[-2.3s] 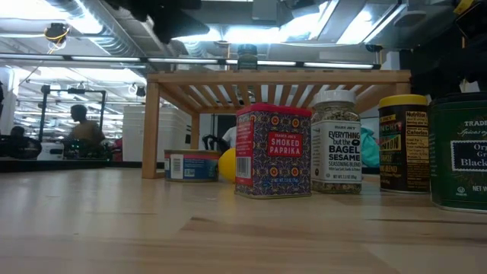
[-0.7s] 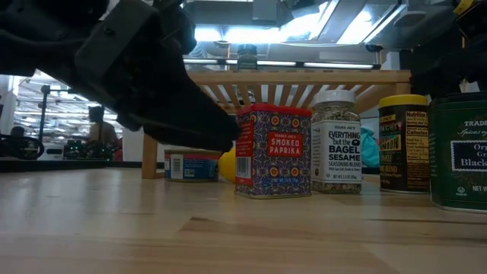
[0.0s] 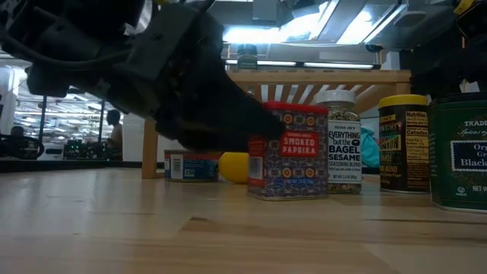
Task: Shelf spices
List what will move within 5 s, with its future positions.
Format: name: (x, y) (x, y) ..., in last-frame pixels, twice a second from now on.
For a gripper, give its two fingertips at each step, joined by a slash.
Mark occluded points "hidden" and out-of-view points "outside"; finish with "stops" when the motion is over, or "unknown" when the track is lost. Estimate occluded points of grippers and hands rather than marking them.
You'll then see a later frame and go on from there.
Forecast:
red smoked paprika tin: (288, 151) (289, 150) (290, 148) (296, 75) hidden (223, 46) (217, 62) (214, 67) stops
robot's left gripper: (271, 148)/(284, 135) (277, 165)/(294, 160) (287, 153)/(295, 155) (282, 41)/(287, 37) (240, 9)/(245, 5) (220, 51)/(224, 51) (212, 75)/(215, 73) (210, 80)/(214, 77) (208, 68)/(213, 63) (190, 12)/outside outside

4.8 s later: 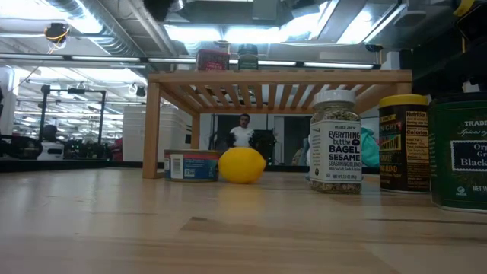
robot's left gripper: outside (258, 49)/(251, 23) (315, 81)/(322, 65) (368, 74)/(386, 56) (373, 70)/(390, 48) (378, 61)/(395, 36) (355, 24)/(368, 6) (265, 24)/(265, 14) (192, 17)/(192, 7) (159, 25)/(161, 15) (150, 57)/(151, 49)
robot's right gripper: (448, 64)/(417, 82) (448, 64)/(417, 82) (448, 64)/(417, 82) (448, 64)/(417, 82) (448, 64)/(417, 82) outside/(440, 51) outside/(456, 6) outside outside/(413, 24) (426, 1)/(396, 31) (460, 8)/(419, 54)

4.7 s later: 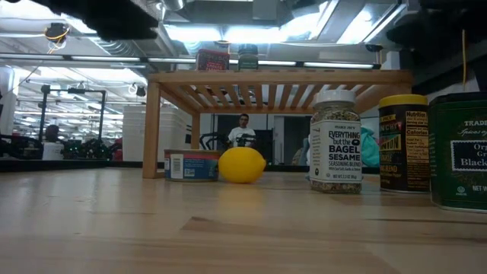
green black pepper tin: (475, 152) (475, 152) (475, 152) (460, 153) (447, 154) (447, 155) (443, 147) (431, 126) (327, 41) (257, 32) (242, 40)
yellow-lidded brown spice jar: (404, 144) (404, 144) (404, 144) (404, 144) (404, 144) (398, 144) (387, 143) (372, 143) stops
robot's left gripper: (157, 33)/(158, 24) (148, 65)/(149, 58) (146, 74)/(147, 69) (146, 74)/(147, 69) (146, 74)/(147, 69) (146, 75)/(147, 69) (146, 75)/(147, 69) (146, 75)/(147, 69) (146, 75)/(147, 69) (146, 76)/(147, 70) (146, 78)/(147, 73)
robot's right gripper: outside/(390, 32) outside/(435, 49) outside/(483, 89) outside/(467, 121) (467, 92)/(449, 125) (445, 94)/(432, 124) (459, 152)/(441, 168) (424, 124)/(413, 137) (320, 31)/(316, 41) (251, 23)/(250, 27) (246, 40)/(245, 43)

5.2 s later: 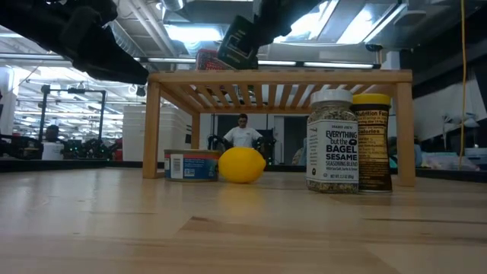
green black pepper tin: (240, 44) (237, 50) (243, 52) (238, 56) (236, 58) (236, 58) (236, 58) (236, 58) (236, 58) hidden hidden
robot's left gripper: (147, 80)/(148, 75) (147, 85)/(148, 80) (147, 85)/(148, 79) (147, 85)/(148, 79) (147, 85)/(148, 79) (147, 85)/(148, 80) (146, 86)/(146, 81) (154, 92)/(152, 83) (181, 94)/(175, 85) (208, 120)/(207, 116) (279, 141)/(289, 146)
robot's right gripper: (240, 42)/(239, 45) (238, 50)/(236, 52) (244, 51)/(242, 53) (240, 46)/(238, 50) (234, 43)/(234, 45) (237, 33)/(237, 36) (270, 3)/(268, 14) outside (453, 36)/(440, 36) (458, 115)/(451, 111) (455, 129)/(448, 124)

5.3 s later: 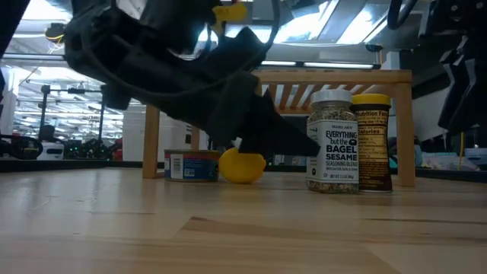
white-lidded bagel seasoning jar: (333, 142) (332, 142) (332, 142) (330, 142) (322, 142) (318, 143) (320, 142) (304, 142) (289, 142) (274, 142) (267, 142)
yellow-lidded brown spice jar: (370, 143) (369, 143) (368, 143) (366, 143) (359, 144) (356, 145) (356, 145) (342, 144) (329, 144) (315, 143) (309, 142)
robot's left gripper: (304, 147)/(316, 152) (312, 137)/(326, 136) (312, 137)/(326, 137) (310, 136)/(324, 139) (300, 144)/(314, 152) (299, 147)/(313, 154) (302, 142)/(318, 146) (303, 142)/(317, 149) (270, 147)/(284, 166) (242, 116)/(257, 138) (217, 95)/(233, 119)
robot's right gripper: (451, 128)/(443, 123) (437, 121)/(430, 118) (400, 113)/(397, 114) (388, 133)/(384, 133) (364, 159)/(360, 157) (358, 155)/(355, 154) (347, 146)/(346, 146) (332, 134)/(332, 136) (297, 147)/(300, 150) (296, 140)/(297, 146) (310, 93)/(308, 110)

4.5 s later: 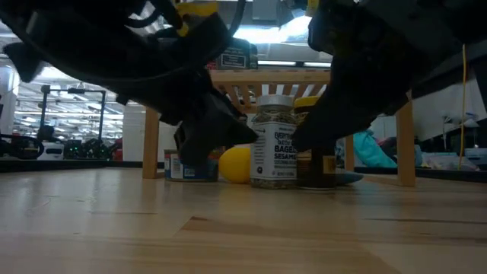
robot's left gripper: (242, 116)/(257, 138) (217, 95)/(233, 119) (147, 27)/(157, 42) (104, 69)/(109, 67) (106, 75)/(112, 77) (112, 63)/(120, 66) (115, 35)/(124, 33) outside (183, 27)/(152, 15) (160, 70)/(130, 60) (145, 94)/(110, 84)
robot's right gripper: (296, 140)/(297, 146) (310, 93)/(308, 110) (368, 28)/(361, 40) (407, 58)/(402, 60) (404, 58)/(401, 60) (400, 55)/(398, 57) (398, 54)/(395, 54) (398, 54)/(394, 53) (401, 51)/(396, 53) (402, 91)/(397, 92) (397, 118)/(394, 121)

